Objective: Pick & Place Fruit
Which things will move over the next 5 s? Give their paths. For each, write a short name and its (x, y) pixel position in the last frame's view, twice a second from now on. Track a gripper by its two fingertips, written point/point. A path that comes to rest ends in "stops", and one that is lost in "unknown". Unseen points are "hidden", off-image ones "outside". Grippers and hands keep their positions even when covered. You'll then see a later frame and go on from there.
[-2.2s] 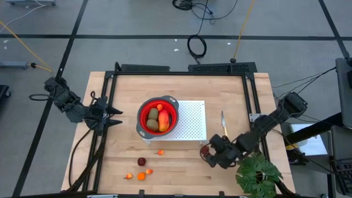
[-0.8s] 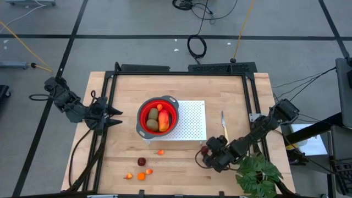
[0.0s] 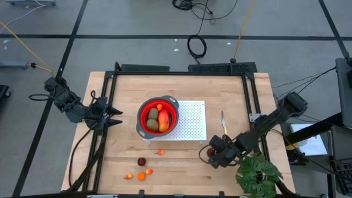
red pomegranate: (211, 152) (208, 139) (204, 125) (203, 123) (202, 122) (202, 125) (202, 131) (200, 128) (197, 122) stops
robot's left gripper: (124, 114)/(124, 122) (125, 114)/(124, 123) (130, 111)/(129, 120) (144, 111)/(144, 118) (162, 113)/(163, 120) (184, 116)/(187, 123) (197, 121)/(200, 127) (200, 119)/(202, 126) (200, 118)/(201, 126) (200, 115)/(202, 123) (200, 118)/(201, 123)
robot's right gripper: (208, 156)/(212, 150) (208, 148)/(209, 142) (202, 129)/(204, 120) (201, 122)/(204, 112) (200, 125)/(202, 116) (201, 131)/(202, 121) (203, 137)/(203, 126) (199, 133)/(199, 122) (197, 126)/(198, 115) stops

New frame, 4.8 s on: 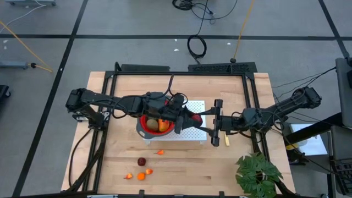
red pomegranate: (196, 120) (194, 121) (186, 118) (175, 116) (163, 117) (160, 117) (156, 116) stops
robot's left gripper: (200, 118)/(201, 123) (198, 119)/(199, 124) (190, 116)/(193, 120) (178, 110)/(181, 114) (164, 109)/(169, 114) (161, 106)/(166, 112) (149, 108)/(155, 113) (147, 111)/(154, 114) (147, 112)/(154, 116) (146, 114)/(155, 119) (150, 113)/(158, 118)
robot's right gripper: (196, 126)/(197, 115) (195, 129)/(196, 115) (197, 129)/(197, 114) (206, 127)/(206, 115) (215, 119)/(214, 116) stops

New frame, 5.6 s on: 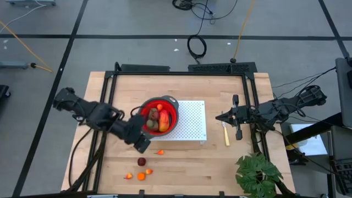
dark red pomegranate: (141, 162) hidden hidden hidden hidden hidden hidden hidden hidden hidden (156, 157)
robot's left gripper: (144, 142)/(147, 145) (141, 159)/(145, 160) (145, 167)/(149, 168) (142, 165)/(151, 168) (134, 162)/(147, 166) (134, 161)/(147, 164) (136, 157)/(148, 160) (136, 159)/(147, 161) (138, 162)/(144, 163) (152, 157)/(155, 159) (165, 152)/(165, 158)
robot's right gripper: (217, 118)/(217, 118) (217, 118)/(217, 118) (223, 123)/(223, 123) (230, 126)/(230, 126) stops

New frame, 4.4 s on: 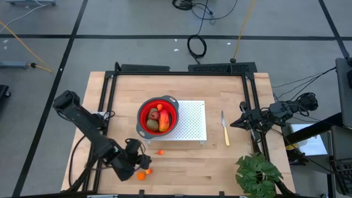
dark red pomegranate: hidden (156, 156) (150, 163) (138, 170) (148, 142) (156, 123) (163, 120) (164, 114) stops
robot's left gripper: (147, 159)/(152, 161) (163, 152)/(165, 157) (156, 159)/(152, 170) (143, 172)/(138, 184) (156, 130)/(152, 139) (160, 115)/(157, 116) (166, 116)/(168, 120) (168, 107)/(172, 111) (161, 105)/(166, 109) (164, 105)/(168, 110) (165, 106)/(170, 113)

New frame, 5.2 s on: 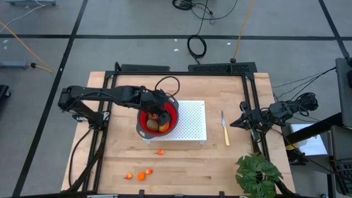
robot's left gripper: (164, 106)/(170, 114) (156, 120)/(161, 124) (148, 147)/(150, 150) (145, 154)/(145, 155) (142, 155)/(142, 155) (134, 164)/(134, 164) (126, 170)/(126, 171) (124, 171)/(126, 174) (123, 174)/(128, 182) (124, 174)/(129, 181) (128, 175)/(129, 177)

